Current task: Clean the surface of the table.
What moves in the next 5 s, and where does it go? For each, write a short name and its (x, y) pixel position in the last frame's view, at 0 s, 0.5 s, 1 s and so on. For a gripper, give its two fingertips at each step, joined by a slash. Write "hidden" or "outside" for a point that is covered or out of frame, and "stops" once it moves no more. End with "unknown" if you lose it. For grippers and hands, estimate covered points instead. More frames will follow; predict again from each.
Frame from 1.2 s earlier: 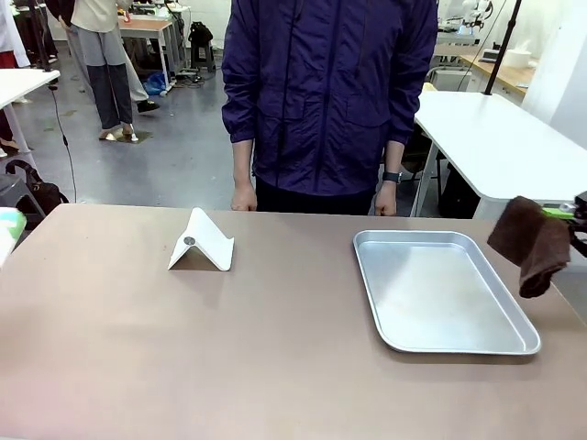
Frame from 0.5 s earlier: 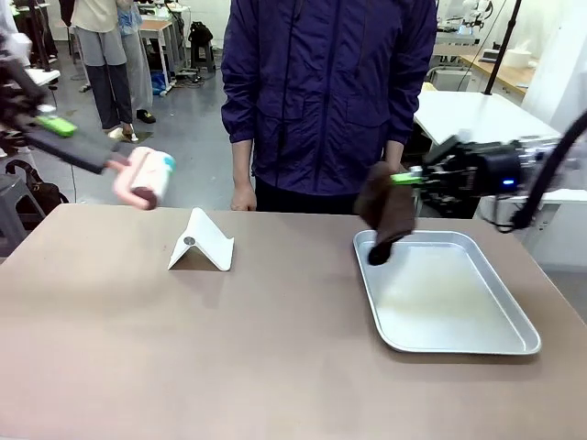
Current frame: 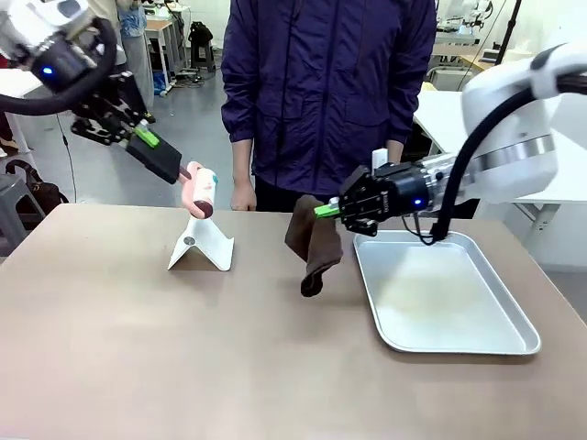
pink lint roller with black handle: (177, 174) (193, 198) (206, 216) (206, 216) (207, 218) (210, 223) (213, 227) (215, 230) (215, 230) (212, 230) (209, 229)
brown cloth: (313, 241) (315, 253) (318, 262) (319, 262) (319, 263) (319, 264) (319, 266) (319, 267) (319, 267) (320, 268) (323, 272)
robot's left gripper: (159, 148)/(151, 155) (193, 183)/(184, 187) (197, 189)/(188, 193) (197, 190)/(188, 193) (199, 192)/(190, 196) (202, 203)/(194, 207) (207, 206)/(198, 209) (207, 204)/(199, 207) (207, 204)/(198, 208) (214, 198)/(186, 209) (205, 203)/(178, 213)
robot's right gripper: (315, 220)/(314, 216) (306, 236)/(305, 233) (323, 243)/(322, 239) (323, 243)/(322, 240) (323, 245)/(322, 242) (323, 249)/(321, 246) (323, 248)/(321, 245) (323, 248)/(321, 245) (323, 248)/(321, 245) (323, 248)/(321, 245) (334, 262)/(321, 233)

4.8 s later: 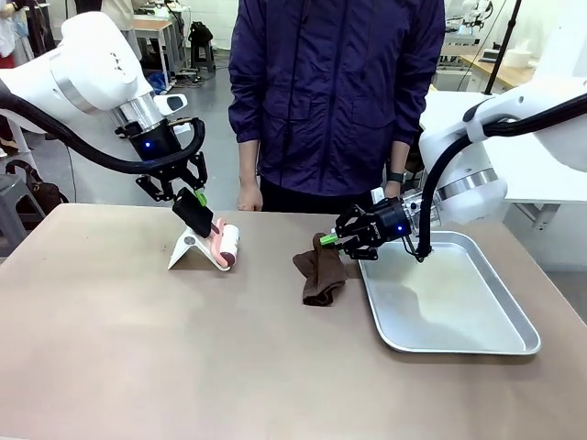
brown cloth: (321, 270) (326, 274) (329, 276) stops
robot's left gripper: (206, 207)/(186, 214) (203, 197)/(166, 210) (198, 197)/(159, 212) (187, 198)/(150, 216) (161, 206)/(129, 227) (101, 216)/(84, 246) (47, 200)/(56, 237) (31, 201)/(42, 236) stops
robot's right gripper: (329, 257)/(321, 238) (332, 263)/(320, 237) (340, 266)/(319, 237) (357, 253)/(323, 238) (366, 238)/(330, 221) (415, 248)/(395, 211) (487, 254)/(487, 209) (524, 242)/(542, 198) stops

